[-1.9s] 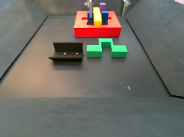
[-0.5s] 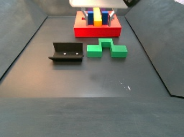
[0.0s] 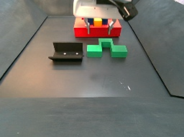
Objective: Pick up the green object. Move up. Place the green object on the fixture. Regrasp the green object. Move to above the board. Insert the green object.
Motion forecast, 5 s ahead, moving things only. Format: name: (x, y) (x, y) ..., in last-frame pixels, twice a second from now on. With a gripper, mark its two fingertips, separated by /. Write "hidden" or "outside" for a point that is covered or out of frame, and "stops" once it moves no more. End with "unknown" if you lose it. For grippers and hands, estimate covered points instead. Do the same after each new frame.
gripper: (88, 32)/(107, 33) (94, 33)/(112, 34) (92, 38)/(110, 39) (92, 38)/(110, 39) (94, 37)/(111, 38) (95, 38)/(113, 39) (96, 40)/(114, 41) (98, 44)/(115, 44) (100, 45)/(117, 45) stops

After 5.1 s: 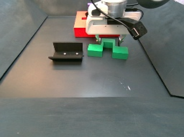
green arch-shaped block: (108, 49) (108, 49) (109, 49) (110, 49) (111, 49) (109, 47) (109, 45) (110, 40) (110, 33) (103, 25) (91, 29)
gripper: (100, 46)/(117, 46) (100, 46)/(117, 46) (100, 45)/(117, 45) (105, 45)/(112, 45) (106, 44)/(113, 44) (104, 42)/(111, 43) (103, 43)/(111, 43) (105, 33)/(113, 33) (103, 27)/(112, 27) (95, 19)/(104, 18) (86, 20)/(96, 19)

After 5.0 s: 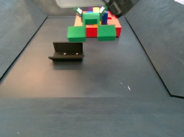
green arch-shaped block: (91, 29) (81, 33) (74, 36) (68, 36) (68, 40) (68, 44) (69, 47) stops
gripper: (86, 20)/(96, 19) (77, 20)/(87, 21) (69, 21)/(80, 21) (63, 23)/(72, 23) (61, 29)/(71, 29) (63, 34)/(72, 34) (59, 35)/(79, 33) (58, 27)/(79, 26) (51, 32)/(71, 32) (50, 17)/(71, 20) (48, 10)/(69, 14)

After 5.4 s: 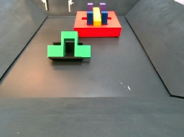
gripper: (47, 9)/(68, 11) (43, 16)/(65, 16) (42, 20)/(64, 20) (44, 22)/(65, 22) (44, 20)/(66, 21) (47, 24)/(70, 24) (56, 29)/(78, 28) (59, 31)/(80, 30) (58, 33)/(79, 33) (57, 37)/(77, 37) (62, 39)/(75, 39)

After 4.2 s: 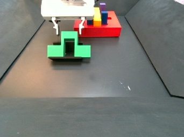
gripper: (58, 35)/(79, 35) (57, 38)/(77, 38) (64, 39)/(73, 39) (63, 39)/(73, 39) (62, 39)/(71, 39) (61, 32)/(70, 32) outside outside outside outside outside

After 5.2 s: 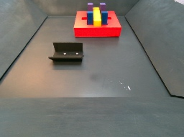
green arch-shaped block: hidden hidden (94, 0) (96, 2) (98, 4) (98, 5) (100, 5) (99, 5) (97, 7) (98, 10) (97, 11)
gripper: outside outside outside outside outside outside outside outside outside (94, 1)/(101, 1) (93, 2)/(101, 3)

